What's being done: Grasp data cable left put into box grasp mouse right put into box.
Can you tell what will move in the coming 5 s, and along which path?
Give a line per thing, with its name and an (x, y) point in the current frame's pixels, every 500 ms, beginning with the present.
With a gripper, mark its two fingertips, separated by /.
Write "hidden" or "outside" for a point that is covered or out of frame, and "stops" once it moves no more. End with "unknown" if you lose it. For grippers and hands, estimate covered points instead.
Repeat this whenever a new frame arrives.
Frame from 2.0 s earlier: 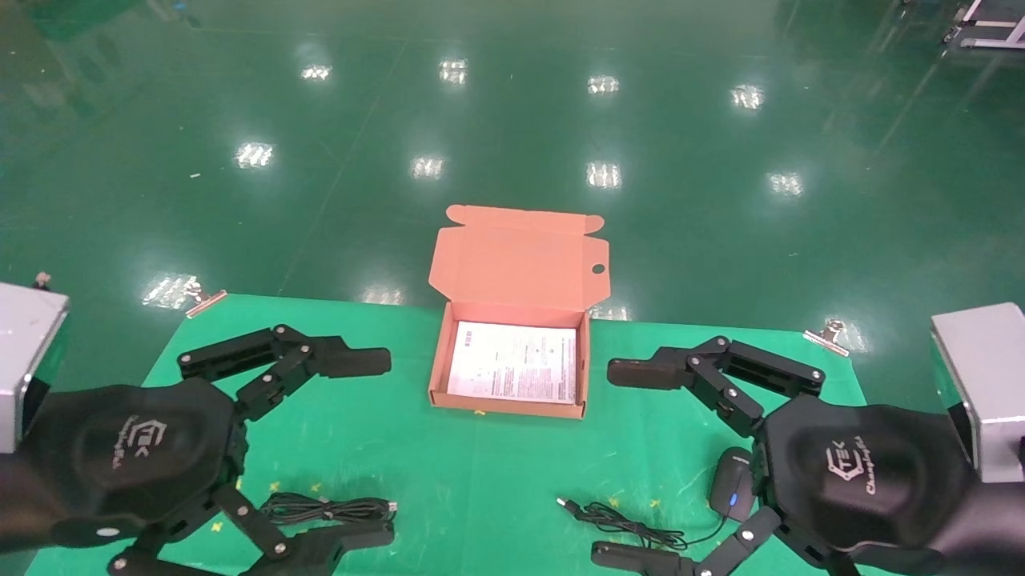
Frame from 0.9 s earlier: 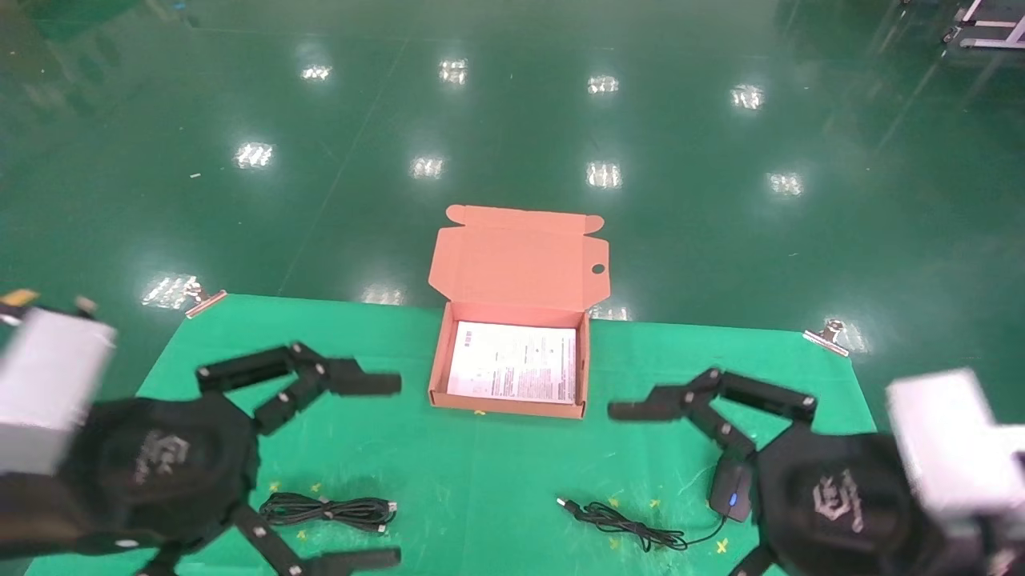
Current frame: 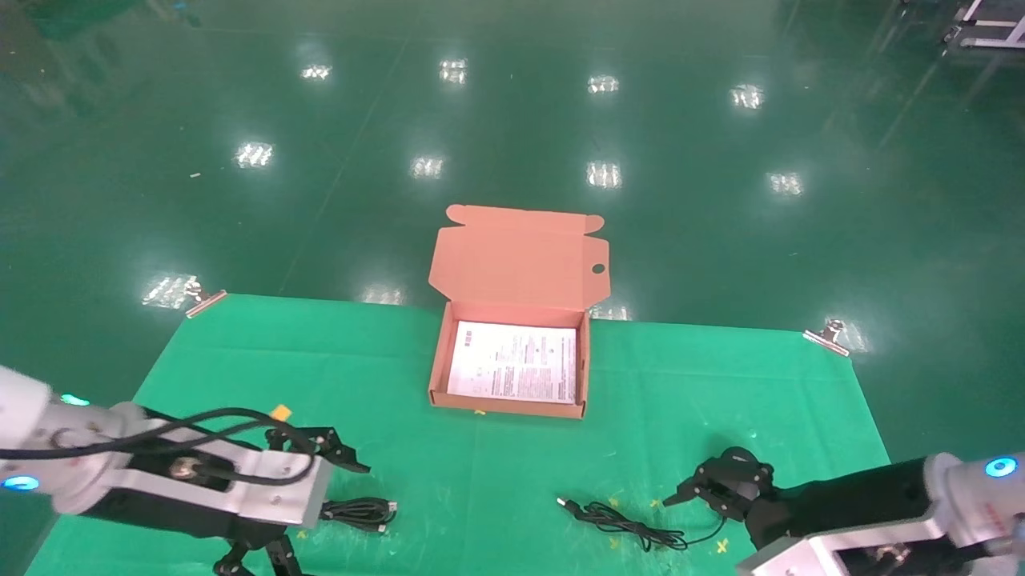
black coiled data cable: (328, 512) (328, 512) (328, 512) (328, 512) (329, 511) (329, 510) (330, 508) (328, 477) (324, 411) (343, 296) (364, 206)
black wired mouse: (732, 483) (732, 483) (732, 483) (732, 483) (732, 483) (732, 483) (732, 483) (731, 466) (728, 425) (638, 313) (537, 225)
robot's left gripper: outside/(364, 493) (304, 568)/(330, 491) (318, 562)/(330, 492) (328, 553)/(330, 489) (323, 540)/(326, 478) (325, 536)/(327, 480) (328, 527)/(330, 491) (330, 517)/(331, 503) (326, 453)/(326, 446) (340, 303)/(340, 295) (364, 210)/(363, 202)
robot's right gripper: outside/(673, 518) outside/(676, 513) outside/(667, 518) outside/(659, 511) (667, 565)/(649, 499) (665, 559)/(648, 500) (659, 550)/(648, 511) (654, 537)/(650, 523) (670, 442)/(669, 438) (607, 247)/(608, 244) (520, 142)/(521, 138)

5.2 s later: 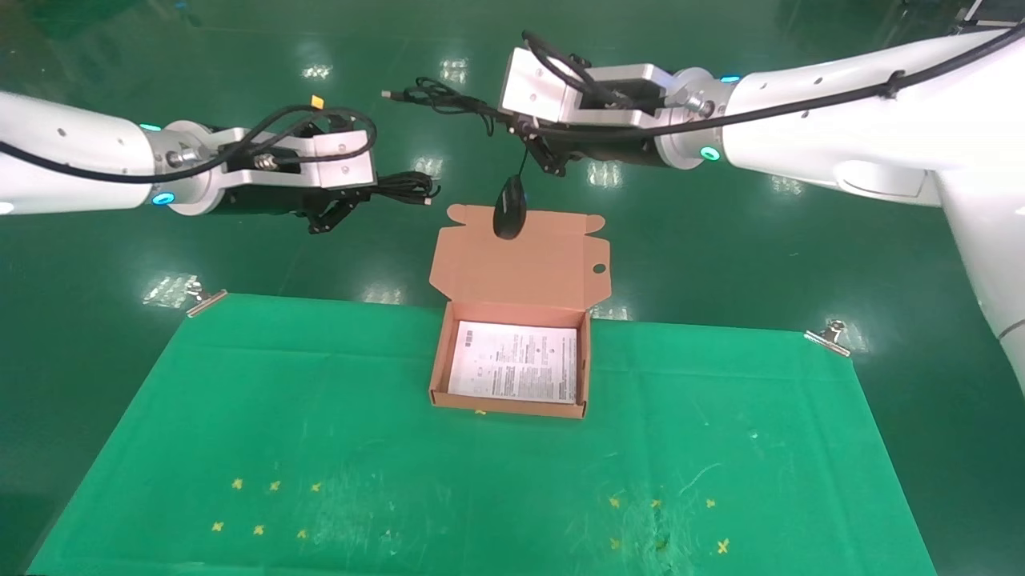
black coiled data cable: (368, 186) (331, 226) (314, 236) (296, 246) (282, 254) (316, 271) (407, 306) (483, 327) (516, 341) (503, 350) (508, 338)
black wired mouse: (509, 208) (528, 258) (511, 302) (494, 346) (481, 381) (488, 382) (497, 384) stops
robot's left gripper: (363, 201)/(362, 193) (327, 236)/(326, 228) (278, 265)/(277, 257) (274, 267)/(273, 259) (274, 267)/(273, 260) (309, 284)/(308, 277) (414, 308)/(414, 302) (477, 333)/(477, 326) (508, 343)/(508, 336) (502, 333)/(502, 321) (471, 251)/(466, 216)
robot's right gripper: (505, 130)/(506, 125) (493, 168)/(494, 164) (475, 258)/(476, 254) (461, 317)/(462, 314) (498, 337)/(500, 334) (512, 336)/(514, 329) (568, 321)/(578, 296) (614, 326)/(632, 280) (620, 334)/(641, 278) (619, 322)/(642, 264) (634, 286)/(651, 222)

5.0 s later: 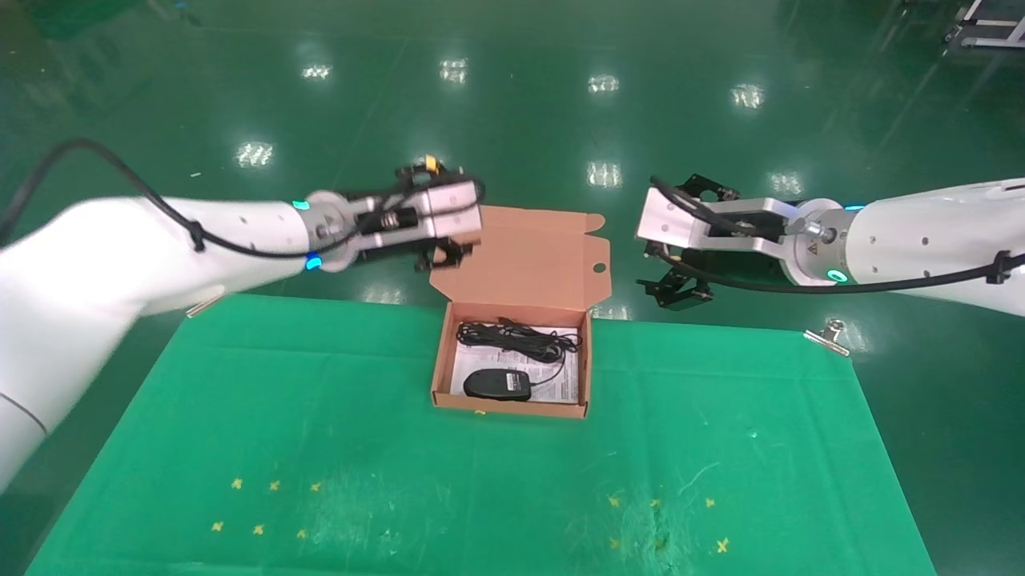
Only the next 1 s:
robot's left gripper: (471, 251)/(466, 216) (472, 287)/(454, 232) (472, 323)/(445, 259)
robot's right gripper: (634, 286)/(651, 222) (613, 346)/(633, 284) (584, 400)/(607, 334)

